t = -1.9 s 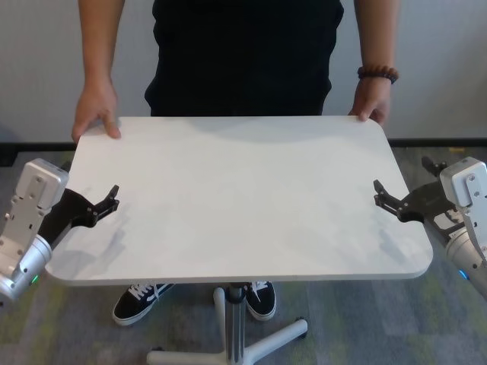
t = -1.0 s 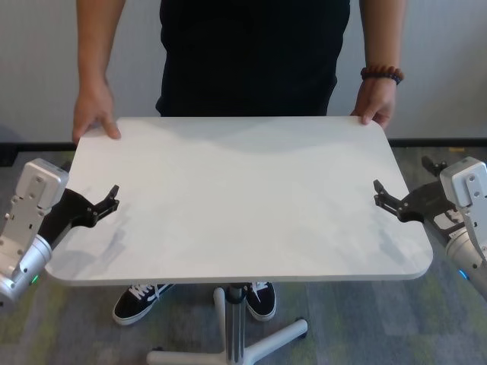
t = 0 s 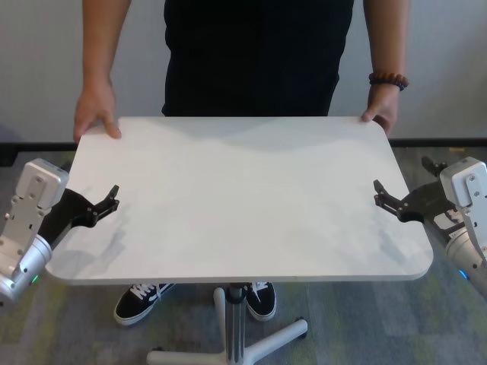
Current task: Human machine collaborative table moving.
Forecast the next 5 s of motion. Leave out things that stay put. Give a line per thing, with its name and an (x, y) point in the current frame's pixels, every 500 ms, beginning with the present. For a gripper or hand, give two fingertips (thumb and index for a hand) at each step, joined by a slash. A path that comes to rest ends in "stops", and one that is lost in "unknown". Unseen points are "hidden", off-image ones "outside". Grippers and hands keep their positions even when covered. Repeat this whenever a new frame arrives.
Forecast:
hand on the right: (365, 120)/(387, 135) (367, 121)/(386, 132) (366, 123)/(385, 133) (365, 125)/(384, 132) (358, 129)/(383, 129) (351, 132)/(382, 127) (350, 132)/(384, 125) stops
robot's left gripper: (64, 152)/(109, 174) (63, 149)/(109, 171) (52, 149)/(100, 173) (17, 167)/(69, 197) outside/(49, 233) (2, 225)/(49, 265) (28, 236)/(66, 277) (71, 257)/(96, 300) (87, 262)/(107, 304) (93, 248)/(112, 288) (92, 233)/(112, 271)
robot's right gripper: (376, 174)/(420, 154) (376, 175)/(420, 154) (370, 182)/(414, 159) (353, 210)/(397, 181) (341, 261)/(382, 226) (338, 302)/(375, 262) (345, 307)/(376, 266) (348, 300)/(378, 261) (346, 300)/(375, 261) (349, 294)/(378, 255) (350, 285)/(379, 247)

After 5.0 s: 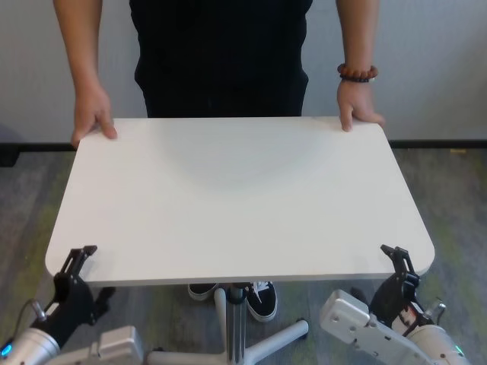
robot's left gripper: (92, 233)/(112, 271) (83, 223)/(103, 261) stops
robot's right gripper: (350, 285)/(379, 247) (347, 285)/(376, 247) (347, 283)/(374, 245) (345, 283)/(372, 244) (342, 283)/(366, 245) (337, 281)/(356, 242) (340, 278)/(358, 239) (343, 276)/(362, 238) (343, 275)/(363, 237) (345, 273)/(366, 235) (348, 268)/(369, 231)

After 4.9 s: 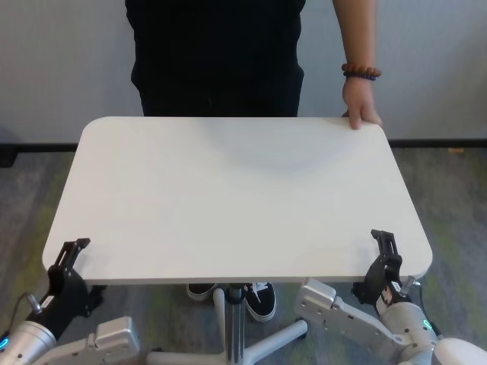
hand on the left: outside (78, 119)/(72, 138) (101, 133)/(75, 141) (106, 136)/(76, 141) (106, 137)/(76, 142) (106, 137)/(75, 142) (106, 137)/(75, 142) (106, 137)/(75, 142) (106, 138)/(75, 142) (106, 138)/(76, 146) (104, 138)/(83, 138)
hand on the right: (355, 128)/(381, 125) (355, 128)/(381, 125) (355, 127)/(381, 125) (354, 127)/(380, 125) (353, 127)/(380, 125) (353, 127)/(380, 125) (353, 127)/(380, 125) (353, 127)/(380, 125) (353, 128)/(380, 125) (354, 127)/(380, 126) (373, 133)/(388, 137)
robot's left gripper: (86, 224)/(105, 262) (86, 224)/(105, 262) (86, 224)/(105, 262) (86, 224)/(105, 262) (86, 224)/(105, 262) (86, 224)/(105, 262) (86, 224)/(105, 262) (86, 225)/(105, 262) (88, 227)/(104, 259) (91, 233)/(101, 253) (92, 237)/(99, 250)
robot's right gripper: (348, 269)/(369, 232) (350, 267)/(370, 230) (349, 267)/(370, 230) (348, 267)/(369, 230) (348, 268)/(369, 231) (348, 267)/(369, 231) (348, 267)/(370, 230) (349, 266)/(369, 231) (351, 261)/(366, 235) (354, 257)/(363, 241) (355, 256)/(362, 243)

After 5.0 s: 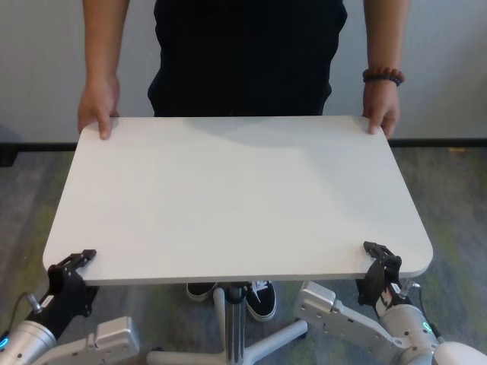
white table with wheeled pedestal: (237, 204) (237, 204) (237, 204) (237, 204) (237, 204) (237, 204) (237, 204) (236, 204) (233, 201) (237, 191) (243, 179)
hand on the left: (104, 138)/(83, 138) (102, 137)/(87, 135) (99, 135)/(92, 133) (99, 135)/(94, 132) (100, 135)/(94, 132) (101, 135)/(94, 132) (102, 135)/(94, 132) (101, 136)/(92, 132) (96, 135)/(87, 131) (98, 124)/(85, 121) (104, 113)/(89, 110)
hand on the right: (373, 133)/(388, 137) (380, 146)/(394, 149) (387, 158)/(400, 161) (390, 164)/(403, 165) (391, 164)/(403, 165) (391, 165)/(403, 165) (391, 165)/(403, 165) (391, 166)/(403, 168) (393, 168)/(405, 170) (402, 154)/(414, 155) (409, 139)/(421, 141)
robot's left gripper: (92, 237)/(99, 250) (92, 237)/(99, 250) (92, 237)/(99, 250) (92, 237)/(99, 250) (92, 237)/(99, 250) (92, 237)/(99, 250) (92, 237)/(99, 250) (94, 240)/(100, 253) (91, 240)/(98, 254) (93, 227)/(101, 241) (103, 215)/(110, 229)
robot's right gripper: (355, 256)/(362, 243) (355, 256)/(362, 243) (355, 256)/(362, 243) (355, 255)/(362, 243) (355, 255)/(362, 243) (355, 255)/(362, 243) (355, 255)/(362, 243) (354, 253)/(361, 240) (353, 246)/(360, 233) (357, 231)/(365, 218) (358, 217)/(366, 204)

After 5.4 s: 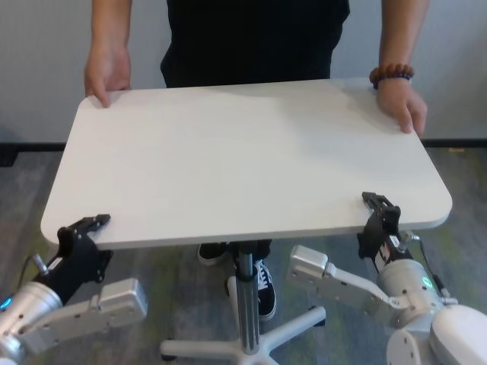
white table with wheeled pedestal: (243, 172) (247, 163) (249, 159) (250, 160) (251, 161) (250, 160) stops
hand on the left: (107, 106)/(91, 103) (113, 97)/(95, 95) (119, 92)/(100, 91) (126, 93)/(106, 92) stops
hand on the right: (407, 132)/(419, 135) (404, 122)/(416, 125) (401, 117)/(413, 121) (398, 122)/(410, 125) (396, 125)/(407, 128) (395, 124)/(405, 127) (392, 121)/(401, 124) (391, 120)/(398, 124) (389, 120)/(397, 125) (388, 121)/(396, 125) (386, 123)/(396, 126)
robot's left gripper: (109, 204)/(116, 218) (122, 192)/(128, 205) (136, 183)/(142, 197) (143, 179)/(149, 192) (144, 177)/(149, 190) (145, 173)/(150, 186) (147, 171)/(152, 184) (151, 174)/(156, 186) (155, 179)/(160, 191) stops
robot's right gripper: (355, 208)/(362, 194) (351, 195)/(356, 182) (349, 189)/(354, 176) (346, 189)/(351, 177) (341, 191)/(345, 179) (341, 191)/(346, 179) (341, 187)/(345, 175) (338, 187)/(342, 176) (336, 190)/(340, 178) stops

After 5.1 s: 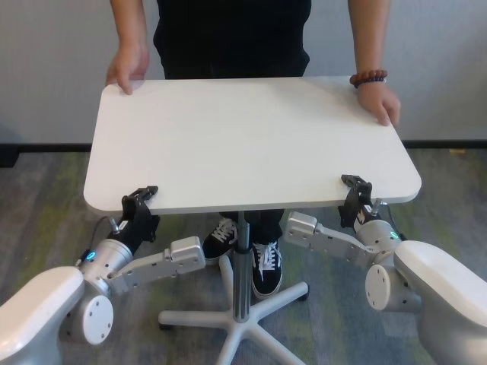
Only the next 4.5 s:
hand on the left: (129, 94)/(109, 90) (129, 92)/(109, 90) (129, 91)/(109, 89) (128, 91)/(108, 88) (129, 91)/(109, 87) (133, 89)/(112, 87) (136, 87)/(113, 87) stops
hand on the right: (386, 124)/(396, 126) (385, 124)/(396, 126) (384, 124)/(396, 126) (383, 124)/(395, 125) (383, 124)/(395, 125) (383, 126)/(395, 129) (382, 129)/(396, 131) (374, 120)/(393, 122) stops
robot's left gripper: (156, 181)/(160, 193) (155, 181)/(160, 193) (155, 180)/(160, 193) (153, 175)/(162, 197) (149, 177)/(163, 209) (140, 188)/(158, 226) (129, 195)/(153, 234) (123, 204)/(157, 239) (118, 203)/(157, 230) (114, 189)/(154, 216)
robot's right gripper: (335, 192)/(340, 180) (335, 192)/(340, 180) (334, 194)/(340, 178) (332, 199)/(342, 173) (329, 207)/(342, 173) (323, 218)/(337, 181) (312, 227)/(331, 188) (287, 222)/(317, 185) (277, 204)/(314, 172) (275, 201)/(312, 170)

